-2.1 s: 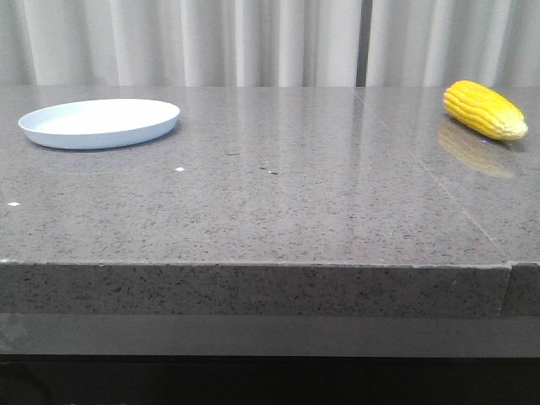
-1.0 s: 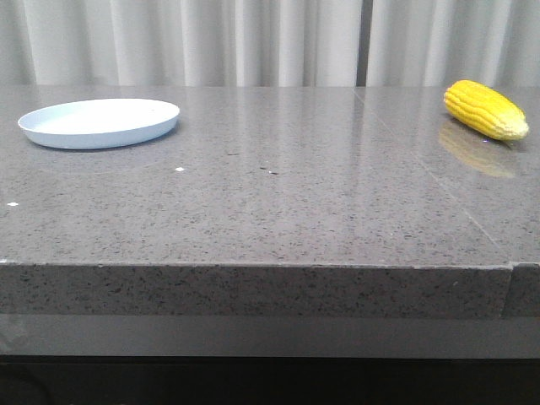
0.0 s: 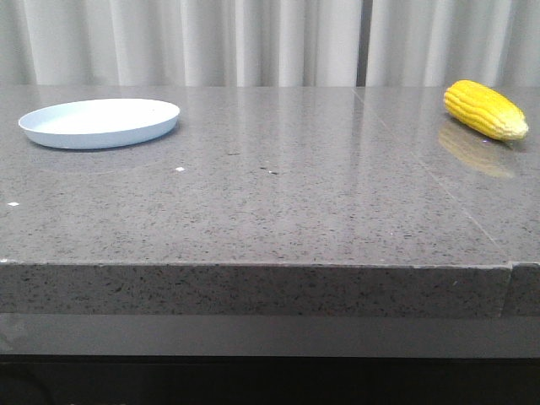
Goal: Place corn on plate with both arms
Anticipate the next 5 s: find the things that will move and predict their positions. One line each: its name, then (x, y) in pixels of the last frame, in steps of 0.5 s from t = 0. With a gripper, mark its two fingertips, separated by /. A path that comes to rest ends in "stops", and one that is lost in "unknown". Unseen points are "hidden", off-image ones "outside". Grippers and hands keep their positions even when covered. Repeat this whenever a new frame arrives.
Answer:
pale blue plate: (100, 123) (100, 123) (100, 123) (100, 123) (100, 123) (100, 124) (101, 125) (132, 71) (283, 71) (306, 123) (314, 147)
left gripper: outside outside outside outside (25, 93)/(2, 96) (32, 109)/(12, 111) (39, 125)/(23, 126) (70, 66)/(53, 65) (208, 62)/(193, 62) (232, 109)/(218, 110) (228, 68)/(202, 72)

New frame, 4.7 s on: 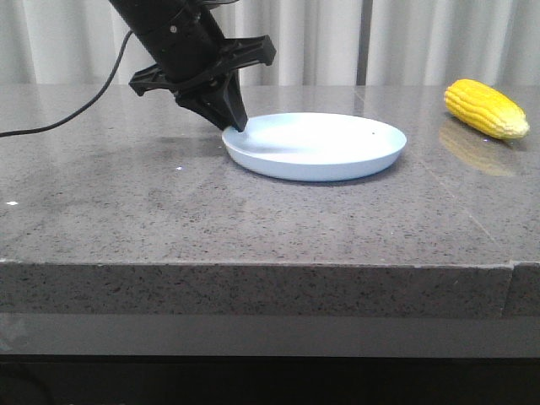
yellow corn cob: (485, 111) (485, 111) (485, 111) (485, 111) (485, 111) (485, 111) (485, 111) (483, 92) (439, 72) (331, 68) (322, 122)
left gripper: (241, 130)/(228, 132) (217, 17)/(180, 23) outside outside outside outside outside outside outside outside outside
right gripper: outside outside outside outside (536, 19)/(538, 24) (493, 59)/(538, 64) (462, 95)/(527, 102) (452, 91)/(509, 88) (402, 83)/(453, 71) (291, 82)/(339, 69) (287, 122)/(335, 111)

